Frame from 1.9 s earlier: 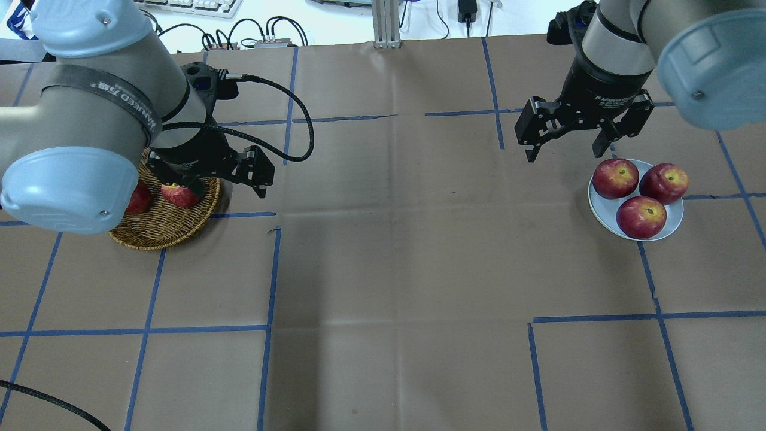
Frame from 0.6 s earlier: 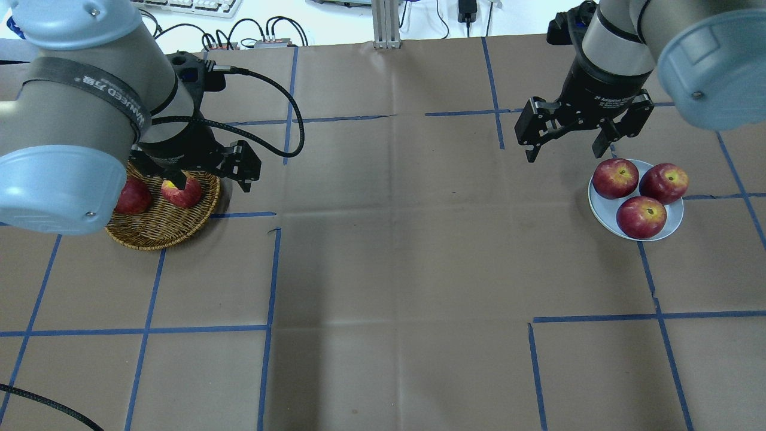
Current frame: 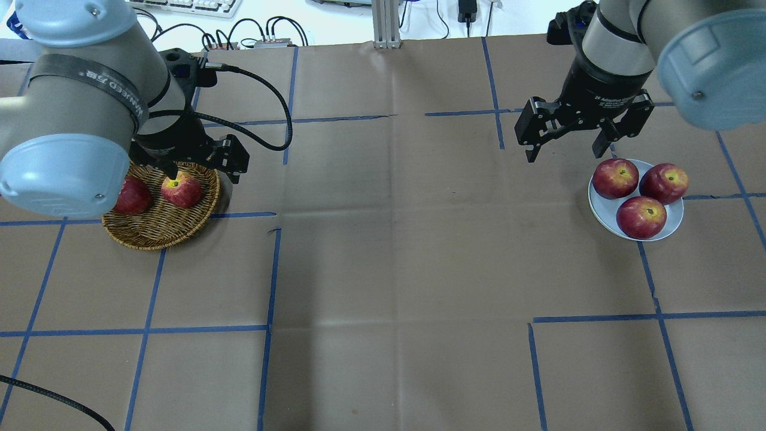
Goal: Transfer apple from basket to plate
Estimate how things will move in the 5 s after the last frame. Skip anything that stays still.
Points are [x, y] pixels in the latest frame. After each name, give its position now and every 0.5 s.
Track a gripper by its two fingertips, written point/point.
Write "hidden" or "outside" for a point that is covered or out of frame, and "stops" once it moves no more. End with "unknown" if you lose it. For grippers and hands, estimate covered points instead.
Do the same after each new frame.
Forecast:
red-yellow apple: [181, 189] [181, 189] [181, 189] [181, 189] [181, 189] [180, 189] [178, 190] [178, 184] [198, 171] [293, 180] [364, 194]
robot's left gripper: [178, 174]/[234, 178] [154, 158]/[202, 169] [152, 155]/[194, 166] [162, 158]/[199, 168] [165, 174]/[200, 181] [166, 185]/[202, 189] [166, 195]/[202, 197] [170, 190]/[196, 191] [188, 173]/[213, 172] [286, 185]/[313, 181] [366, 202]/[391, 198]

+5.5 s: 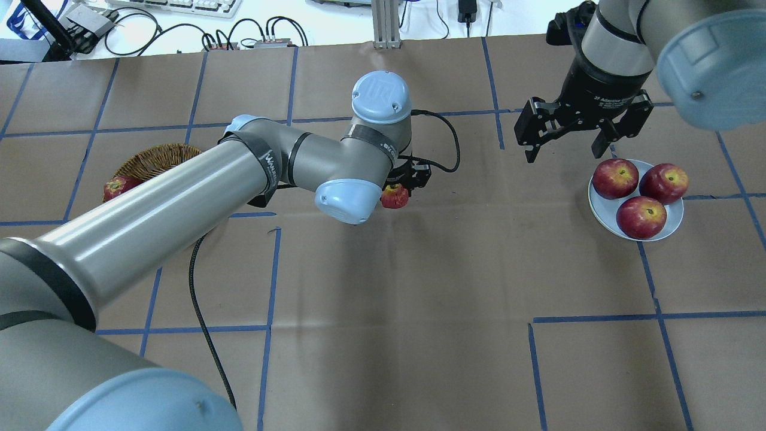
robot's left gripper: [382, 196]/[406, 192] [381, 199]/[405, 197] [381, 201]/[406, 199] [374, 197]/[414, 193] [346, 166]/[391, 161] [267, 152]/[321, 154] [218, 179]/[275, 184] [216, 192]/[273, 198] [209, 191]/[266, 198] [188, 185]/[247, 194] [189, 185]/[249, 193]
robot's right gripper: [532, 157]/[593, 153] [532, 157]/[593, 153] [532, 157]/[593, 153] [532, 157]/[593, 153] [532, 156]/[593, 152] [524, 147]/[585, 143] [468, 142]/[525, 142] [406, 150]/[456, 151] [385, 163]/[430, 165] [376, 181]/[417, 181] [380, 197]/[421, 197]

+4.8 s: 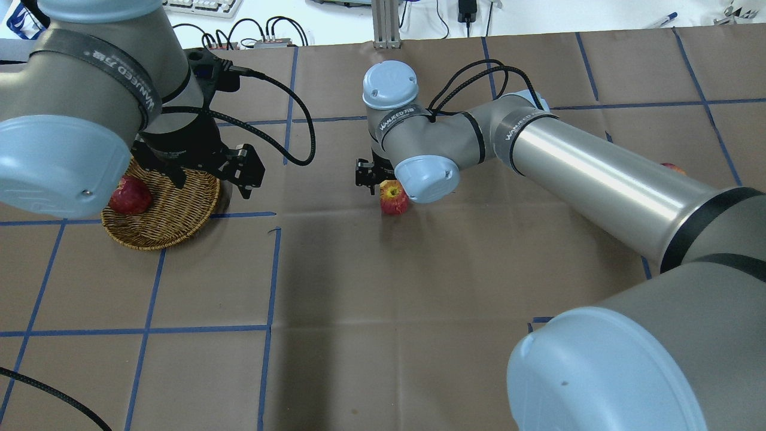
red-yellow apple: [394, 196] [395, 199] [401, 187] [427, 162] [492, 152] [565, 158] [637, 164] [661, 169] [660, 173] [656, 178] [655, 177]
robot's left gripper: [187, 184]/[247, 193] [199, 190]/[257, 196] [211, 194]/[269, 197] stops
robot's right gripper: [377, 189]/[418, 190] [382, 198]/[420, 199] [389, 191]/[413, 191] [409, 162]/[435, 163] [499, 141]/[527, 140] [604, 157]/[633, 153] [644, 167]/[671, 162] [644, 176]/[670, 170] [643, 178]/[669, 173] [639, 176]/[682, 167] [647, 150]/[697, 139]

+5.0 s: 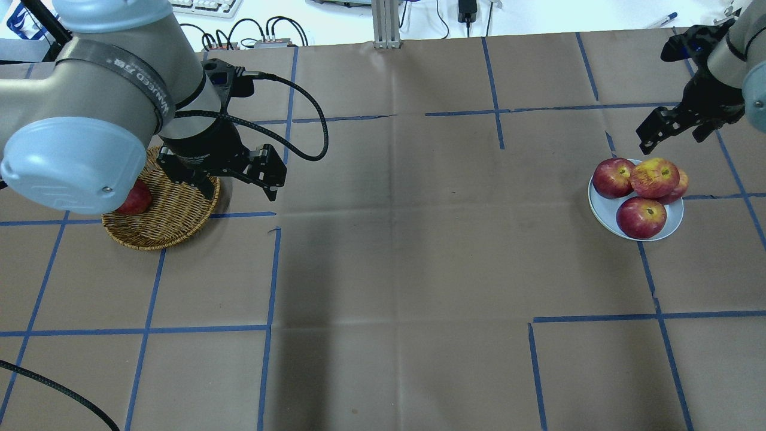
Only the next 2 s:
robot's right gripper: [646, 148]/[696, 137] [592, 137]/[650, 129] [544, 151]/[604, 144] stops

